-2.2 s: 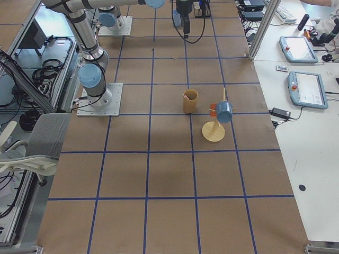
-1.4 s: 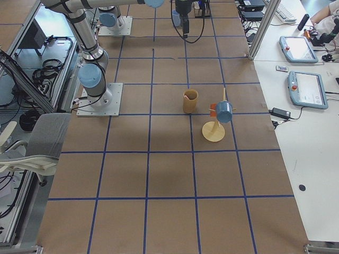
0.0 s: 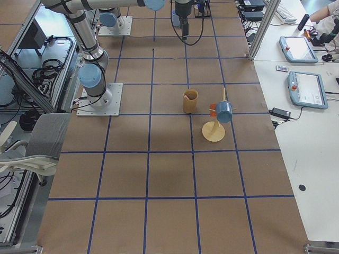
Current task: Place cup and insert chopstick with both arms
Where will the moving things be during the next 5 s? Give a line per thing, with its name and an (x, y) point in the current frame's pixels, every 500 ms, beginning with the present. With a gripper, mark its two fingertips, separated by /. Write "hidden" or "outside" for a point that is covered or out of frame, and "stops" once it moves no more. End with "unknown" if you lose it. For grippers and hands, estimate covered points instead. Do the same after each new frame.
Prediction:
light blue cup: (176, 19) (176, 19) (176, 19) (176, 19) (177, 18) (177, 18) (174, 23) (168, 34) (165, 39) hidden hidden
robot's left gripper: outside outside outside (179, 5)/(178, 11) (177, 11)/(176, 17) (176, 17)/(176, 18) (177, 17)/(177, 17) (173, 29)/(173, 29) (163, 43)/(163, 43) (163, 49)/(163, 50) (165, 45)/(165, 50)
robot's right gripper: (182, 28)/(184, 39) (182, 30)/(184, 41) (182, 30)/(185, 41) (182, 31)/(185, 42) (181, 40)/(188, 51) (178, 71)/(188, 83) (180, 86)/(194, 94) (181, 92)/(195, 99) (182, 95)/(192, 99) (183, 96)/(189, 99) (185, 98)/(186, 99)

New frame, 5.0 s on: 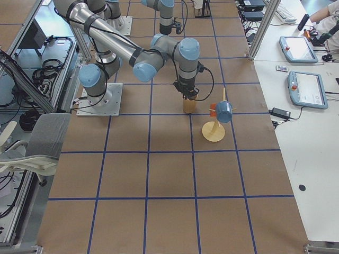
pink chopstick: hidden hidden (191, 87) (183, 72) (168, 41) (164, 34) (163, 32) (162, 33) (160, 37) (157, 42) (157, 43)
robot's left gripper: (165, 45)/(165, 50) (179, 21)/(179, 28) outside outside stops
robot's right gripper: (185, 98)/(186, 99) (184, 94)/(185, 95) (184, 79)/(186, 80) (176, 52)/(176, 54) (161, 25)/(161, 26) (155, 21)/(155, 22) (155, 19)/(155, 20) (154, 20)/(154, 21) (152, 24)/(152, 25) (151, 29)/(151, 30) (153, 29)/(152, 30)

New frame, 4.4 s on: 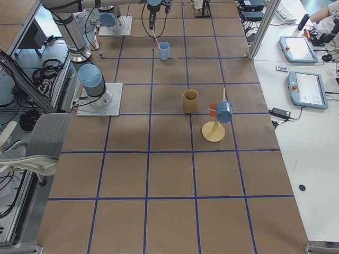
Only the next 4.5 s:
robot's right gripper: (151, 29)/(151, 29) (153, 29)/(152, 30) (157, 26)/(156, 30) (169, 20)/(171, 28) (182, 16)/(185, 27) (190, 20)/(193, 32) (187, 24)/(190, 36) (185, 27)/(188, 38) (183, 30)/(186, 42) (181, 30)/(184, 41)

